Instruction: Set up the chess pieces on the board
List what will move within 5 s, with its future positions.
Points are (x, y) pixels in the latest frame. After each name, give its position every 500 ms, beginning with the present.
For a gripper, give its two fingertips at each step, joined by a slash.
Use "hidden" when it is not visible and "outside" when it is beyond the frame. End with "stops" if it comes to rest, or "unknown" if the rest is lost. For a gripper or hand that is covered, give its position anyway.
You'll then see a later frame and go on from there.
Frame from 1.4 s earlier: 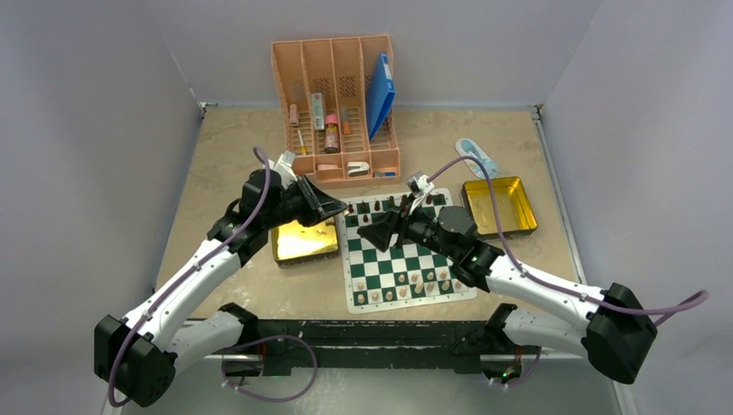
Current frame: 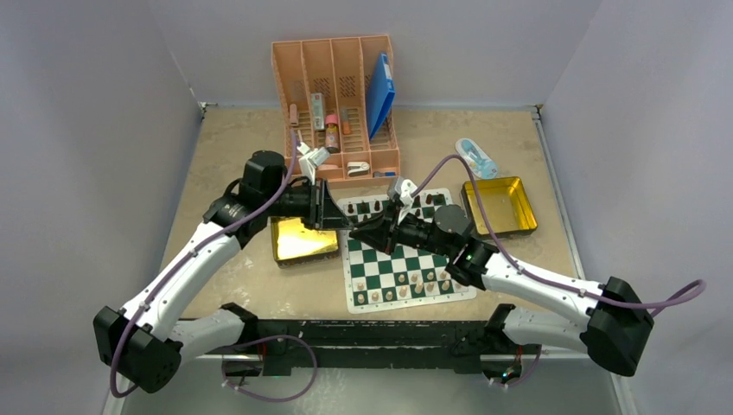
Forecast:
light wooden pawn: (352, 230) hidden hidden hidden hidden hidden hidden hidden hidden (387, 280) (387, 280)
robot's left gripper: (352, 225)/(353, 225) (348, 233)/(349, 233) (370, 242)/(372, 244) (384, 268)/(386, 270) (389, 271)/(391, 273) (386, 276)/(388, 278) (387, 276)/(389, 278) (386, 278)/(390, 281) (387, 276)/(394, 282) (369, 239)/(388, 243) (310, 215)/(318, 202)
robot's right gripper: (351, 229)/(352, 227) (359, 241)/(371, 221) (405, 222)/(427, 199) (444, 212)/(467, 198) (456, 208)/(480, 197) (460, 209)/(483, 199) (460, 209)/(484, 199) (460, 209)/(483, 200) (459, 209)/(482, 200) (460, 208)/(483, 199) (458, 202)/(479, 196)

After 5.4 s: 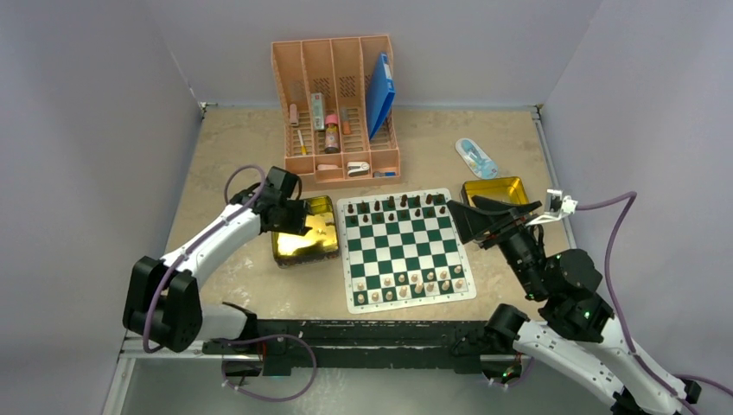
light wooden pawn: (321, 220) (321, 220) (321, 220) hidden hidden hidden (321, 216) (326, 204) (353, 206) (371, 214) (373, 213)
robot's left gripper: (309, 226)/(311, 215) (319, 224)/(320, 216) (319, 228)/(320, 219) (319, 225)/(320, 216) (324, 226)/(325, 217) (326, 224)/(326, 221) (318, 215)/(318, 213) (320, 202)/(321, 200) (345, 198)/(346, 198) (372, 213)/(373, 214) (372, 215)/(373, 216)
robot's right gripper: (449, 200)/(471, 195) (444, 201)/(467, 194) (438, 203)/(461, 195) (431, 205)/(454, 195) (433, 207)/(455, 196) (433, 208)/(455, 197) (412, 218)/(433, 204) (399, 227)/(418, 216) (386, 222)/(393, 216) (369, 219)/(376, 213) (370, 216)/(379, 207)

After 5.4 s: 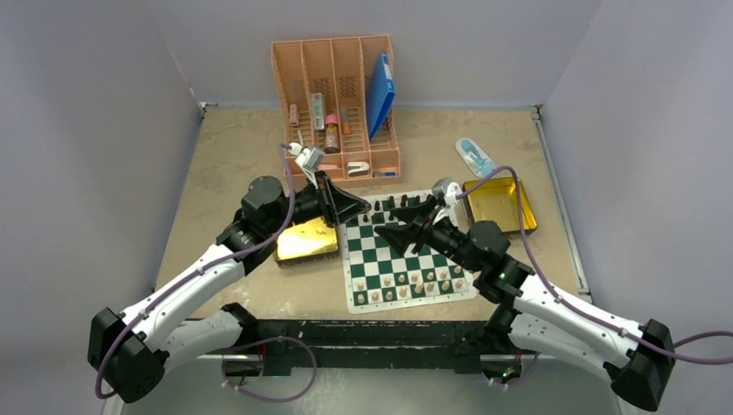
light wooden pawn: (372, 210) (372, 214) (365, 214) (364, 218) (363, 223) (364, 230) (365, 232) (366, 233) hidden hidden hidden
robot's left gripper: (369, 202)/(370, 204) (370, 205)/(371, 206) (367, 210)/(368, 210) (365, 214)/(366, 214) (363, 217)/(366, 219) (357, 216)/(362, 219) (361, 230)/(366, 232) (368, 228)/(369, 229) (360, 230)/(362, 231) (369, 241)/(371, 243) (376, 265)/(379, 266)
robot's right gripper: (375, 227)/(389, 211) (369, 220)/(380, 207) (365, 218)/(368, 214) (360, 227)/(366, 216) (362, 226)/(364, 222) (362, 236)/(363, 231) (362, 236)/(364, 232) (363, 238)/(364, 233) (370, 240)/(389, 213) (415, 221)/(437, 202) (453, 216)/(473, 202)

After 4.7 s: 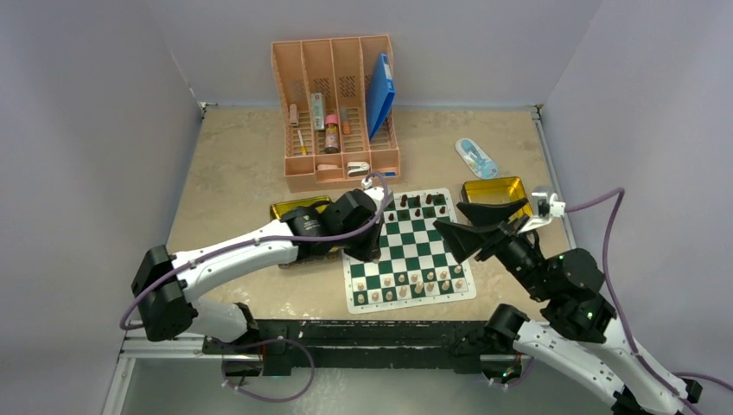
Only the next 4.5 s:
robot's left gripper: (376, 252)/(378, 253) (374, 269)/(377, 270) (375, 274)/(378, 275) (374, 273)/(377, 275) (374, 275)/(376, 276) (372, 276)/(377, 279) (369, 273)/(381, 279) (361, 237)/(383, 244) (320, 237)/(343, 243) (329, 248)/(349, 258)
robot's right gripper: (435, 219)/(456, 202) (458, 214)/(479, 202) (459, 213)/(481, 202) (461, 213)/(483, 202) (461, 213)/(483, 202) (462, 212)/(484, 202) (456, 212)/(479, 203) (428, 223)/(451, 215) (399, 234)/(425, 228) (417, 227)/(440, 220)

